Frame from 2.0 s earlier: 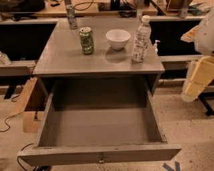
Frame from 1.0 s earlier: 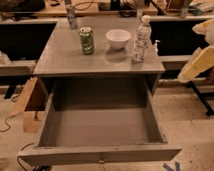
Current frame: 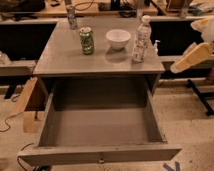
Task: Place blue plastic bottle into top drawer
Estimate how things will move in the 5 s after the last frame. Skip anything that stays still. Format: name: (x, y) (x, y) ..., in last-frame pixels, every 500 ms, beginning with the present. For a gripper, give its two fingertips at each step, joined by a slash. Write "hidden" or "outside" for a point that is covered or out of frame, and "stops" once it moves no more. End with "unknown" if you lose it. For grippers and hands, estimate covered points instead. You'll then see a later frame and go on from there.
clear plastic bottle with white cap: (142, 39) (142, 39) (142, 39) (142, 39) (142, 39) (141, 39) (140, 39) (144, 37) (150, 35) (138, 50) (114, 72)
white gripper with yellow fingers: (173, 69)/(192, 25) (167, 64)/(188, 23) (161, 59)/(182, 24) (151, 55)/(171, 25) (141, 50)/(159, 26) (133, 44)/(148, 27) (129, 38)/(137, 28) (133, 37)/(141, 25) (137, 35)/(146, 21) (123, 51)/(134, 35) (100, 72)/(110, 56)

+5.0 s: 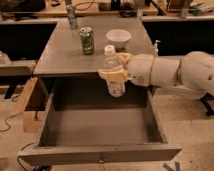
clear plastic bottle with white cap: (114, 72) (108, 79) (103, 85) (98, 93) (94, 101) (92, 105) (91, 107) stops
white gripper with yellow fingers: (100, 72)/(110, 56) (95, 79)/(105, 63) (90, 85)/(99, 70) (86, 94)/(94, 79) (83, 103)/(90, 88) (82, 107)/(88, 92) (82, 109)/(89, 94) (82, 109)/(88, 94) (82, 112)/(90, 92) (82, 117)/(92, 89) (82, 122)/(94, 86)

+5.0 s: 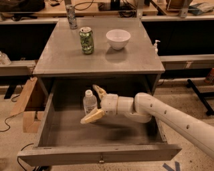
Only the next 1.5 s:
white gripper with yellow fingers: (82, 122)/(94, 86) (90, 117)/(99, 77) (97, 112)/(104, 69) (103, 109)/(107, 63)

